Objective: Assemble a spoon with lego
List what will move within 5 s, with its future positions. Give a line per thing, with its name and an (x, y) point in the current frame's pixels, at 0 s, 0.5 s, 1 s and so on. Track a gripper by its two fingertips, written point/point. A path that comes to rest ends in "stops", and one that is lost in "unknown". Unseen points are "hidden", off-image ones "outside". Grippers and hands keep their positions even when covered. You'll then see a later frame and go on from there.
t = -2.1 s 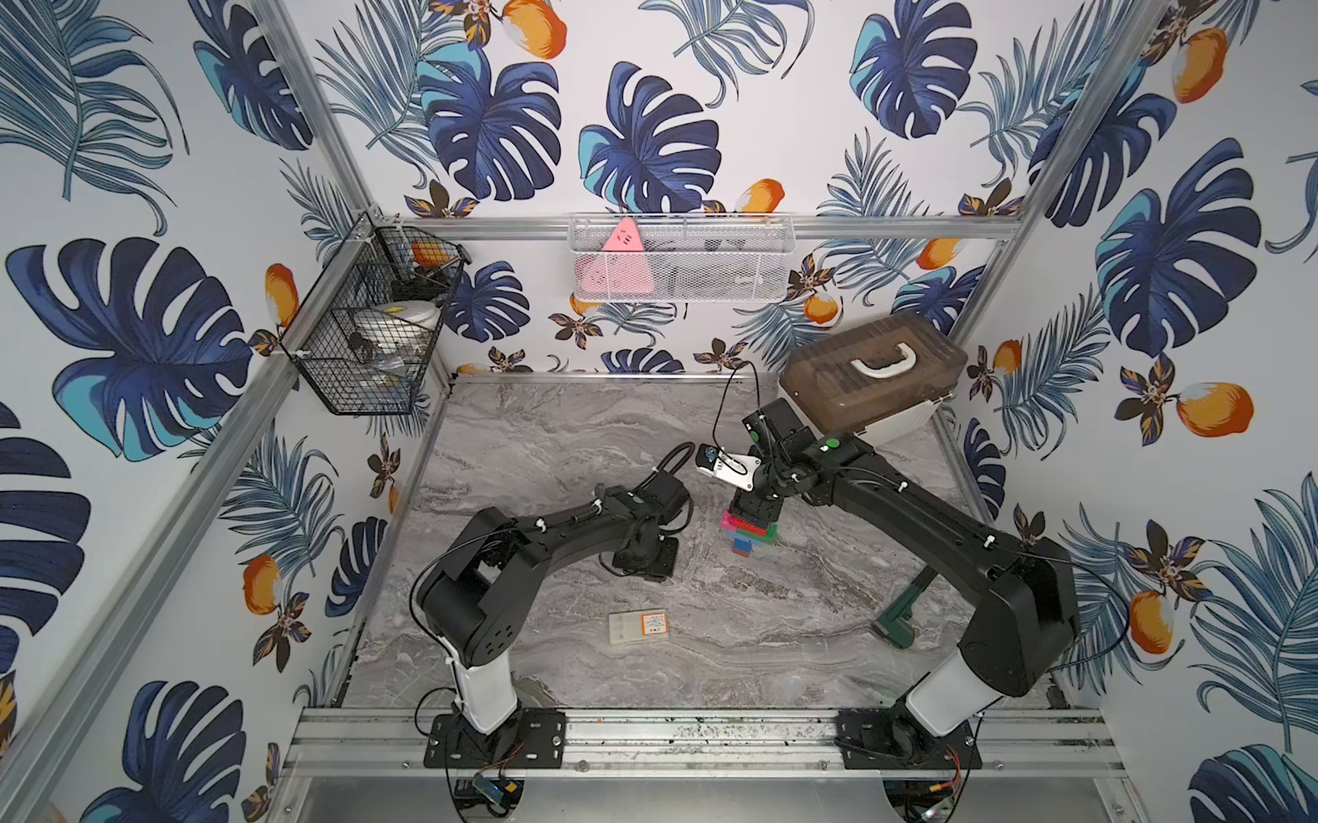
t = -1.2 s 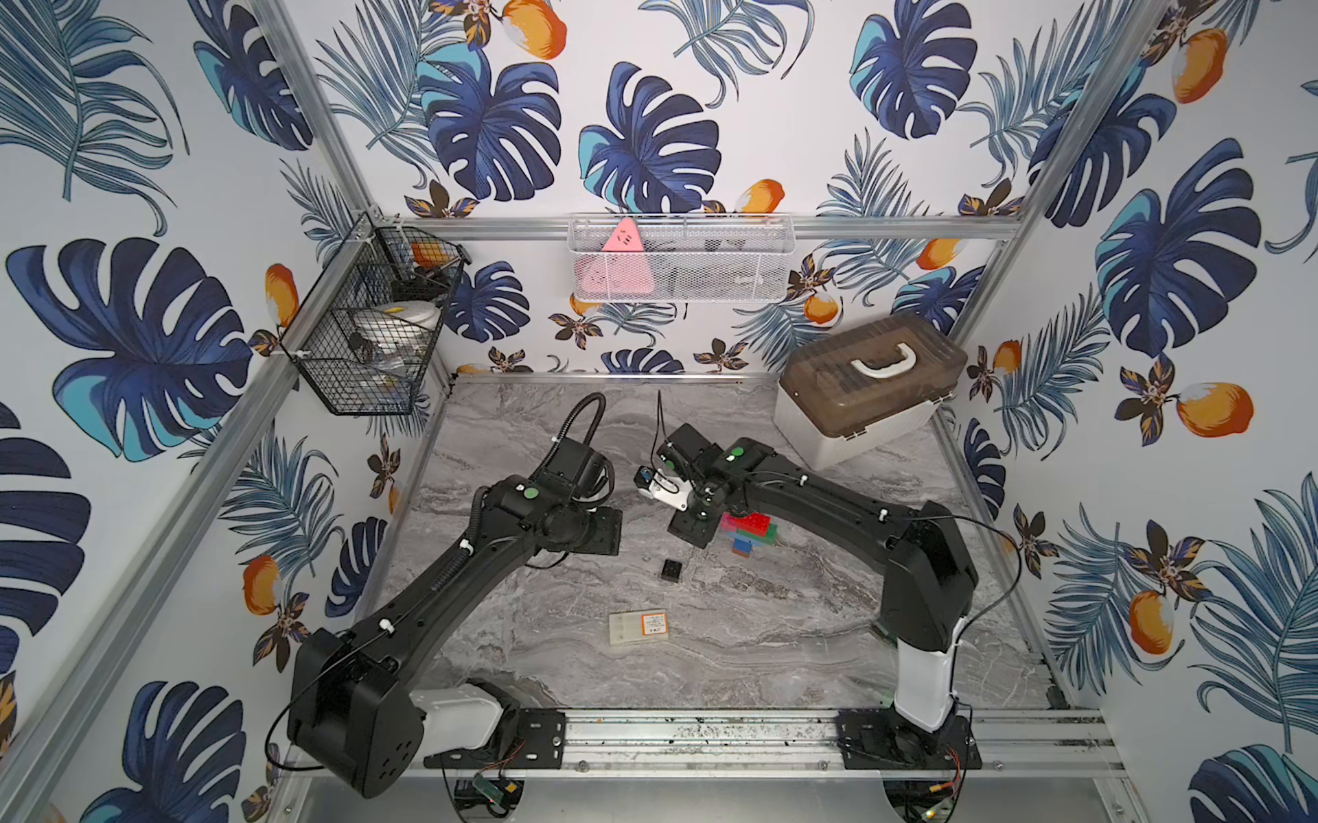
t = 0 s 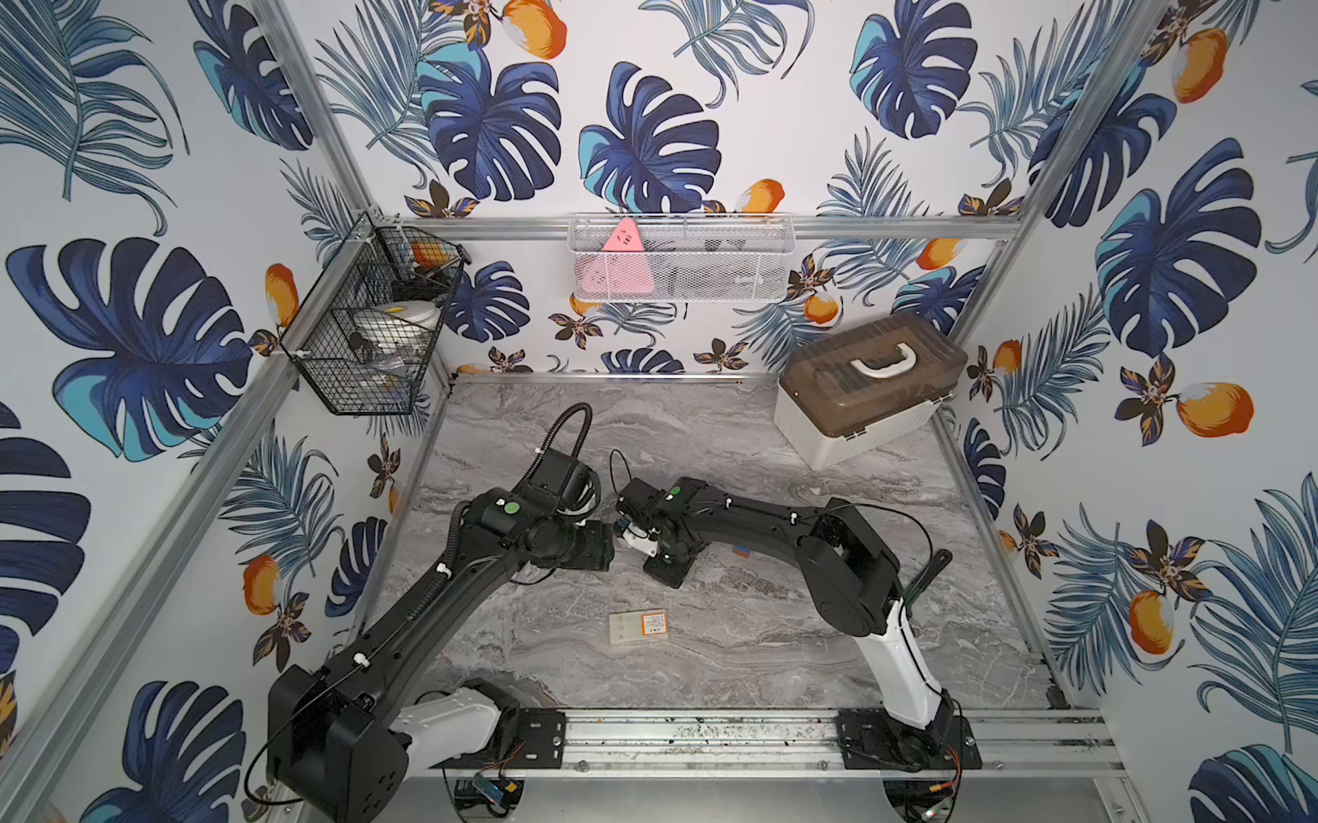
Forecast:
robot's left gripper: (575, 553)/(613, 554) (577, 553)/(615, 555) (611, 557)/(646, 560) (645, 568)/(679, 573) (645, 567)/(679, 573) (645, 567)/(679, 573) (644, 568)/(678, 574) (641, 568)/(675, 574) (629, 561)/(665, 569) (621, 556)/(658, 565) (619, 554)/(656, 565)
robot's right gripper: (666, 582)/(676, 564) (667, 547)/(676, 531) (733, 503)/(741, 486) (748, 514)/(755, 497) (751, 522)/(757, 505) stops

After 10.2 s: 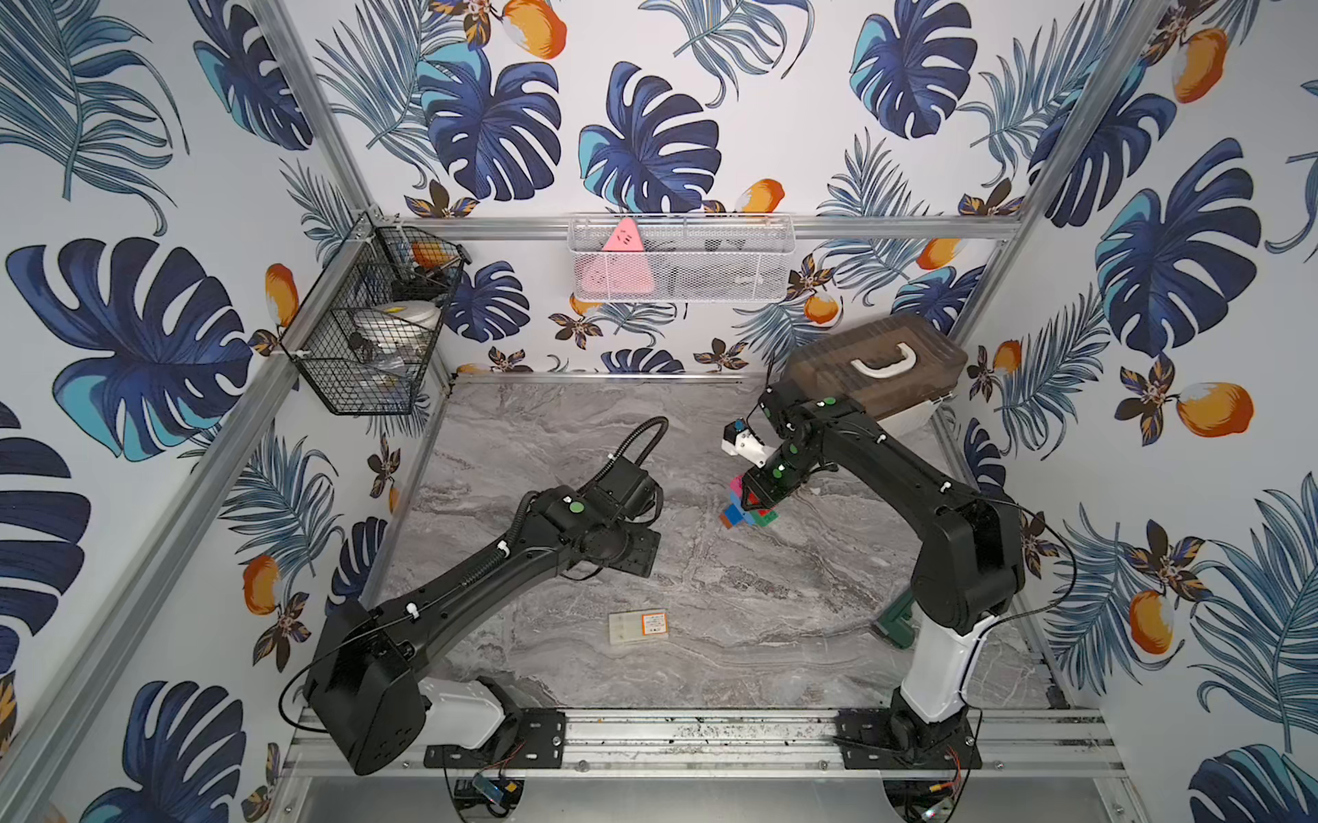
small black lego brick: hidden hidden hidden hidden hidden (690, 490) (699, 476) (713, 462) stops
multicoloured lego assembly: (748, 506) (682, 494) (660, 483) (658, 487) (657, 491) (658, 493) (670, 486) (687, 477) (695, 474) stops
robot's left gripper: (614, 548)/(651, 558) (596, 507)/(634, 511) (595, 502)/(632, 505) (602, 499)/(638, 501) (602, 500)/(638, 502) (604, 501)/(639, 503) (614, 494)/(645, 494) (630, 474)/(657, 471) (652, 469)/(676, 465) (686, 489)/(710, 487) (619, 469)/(656, 464)
robot's right gripper: (743, 508)/(755, 500) (680, 494)/(685, 495) (667, 477)/(666, 480) (665, 483)/(665, 488) (663, 489)/(664, 495) (659, 490)/(664, 499) (659, 472)/(677, 481) (684, 458)/(719, 461) (704, 447)/(743, 451) (749, 420)/(791, 426) (807, 444)/(855, 451)

